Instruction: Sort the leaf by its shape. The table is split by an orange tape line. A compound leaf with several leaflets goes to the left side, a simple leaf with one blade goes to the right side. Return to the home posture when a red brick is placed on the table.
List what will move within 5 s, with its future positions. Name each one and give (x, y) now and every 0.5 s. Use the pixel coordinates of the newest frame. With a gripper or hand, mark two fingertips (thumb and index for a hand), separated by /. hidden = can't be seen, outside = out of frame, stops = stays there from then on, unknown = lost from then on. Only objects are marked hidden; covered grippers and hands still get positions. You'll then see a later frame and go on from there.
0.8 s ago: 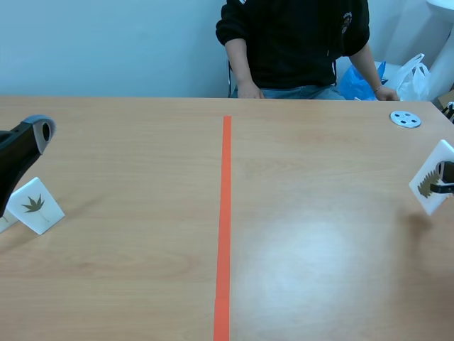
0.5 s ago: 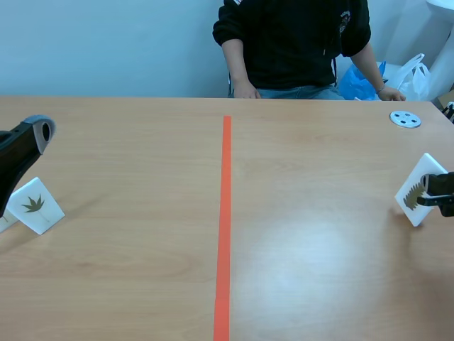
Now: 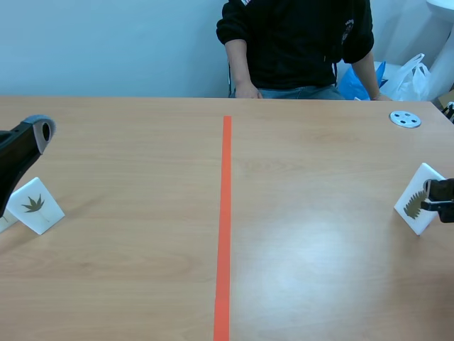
white card with lacy fern leaf: hidden hidden hidden (296, 90) (236, 119) (221, 193) stops
hand on the left: (262, 99)/(255, 107) (265, 99)/(257, 108) (276, 98)/(268, 105) (287, 96)/(280, 103) (227, 124)/(220, 142) (240, 205)/(204, 206) (255, 128)/(222, 136) (258, 115)/(237, 123) (261, 103)/(251, 111) (260, 94)/(255, 99) (262, 94)/(258, 99)
hand on the right: (382, 104)/(393, 104) (391, 102)/(402, 100) (363, 93)/(372, 100) (335, 85)/(342, 100) outside outside outside outside (372, 99)/(378, 100) (370, 102)/(378, 103) (372, 103)/(379, 104)
robot's right gripper: (429, 183)/(445, 182) (428, 160)/outside outside outside outside outside (444, 115)/outside (335, 151)/(366, 126) (247, 167)/(276, 144) (193, 199)/(222, 179) (202, 191)/(214, 183)

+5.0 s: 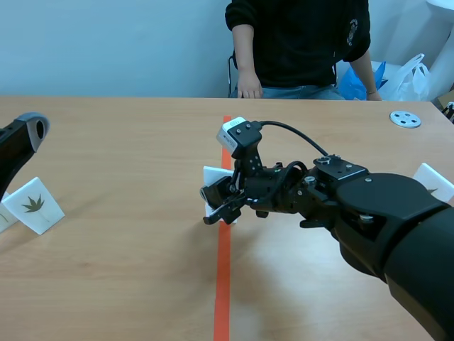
white card with lacy fern leaf: (221, 195) (218, 198) (308, 173) (373, 172) (375, 178) (370, 180) stops
red and green brick flower: hidden hidden hidden (414, 75) hidden hidden (270, 79) (250, 130) (224, 199) (224, 201) (225, 203)
hand on the left: (262, 94)/(258, 99) (262, 94)/(258, 99) (265, 97)/(258, 104) (260, 98)/(252, 105) (274, 99)/(265, 107) (283, 101)/(276, 108) (274, 82)/(269, 94) (262, 126)/(235, 132) (256, 195)/(201, 187) (258, 149)/(225, 147) (259, 103)/(249, 107)
hand on the right: (372, 103)/(379, 104) (370, 104)/(378, 106) (380, 88)/(388, 91) (407, 72)/(416, 72) (359, 87)/(365, 89) (310, 99)/(315, 104) outside outside outside outside outside
robot's right gripper: (202, 191)/(214, 183) (207, 187)/(210, 186) (278, 156)/(281, 156) (386, 161)/(389, 161) (371, 162)/(386, 160) (371, 160)/(393, 156) (441, 98)/outside (424, 89)/outside (425, 82)/outside (438, 68)/outside (438, 68)/outside

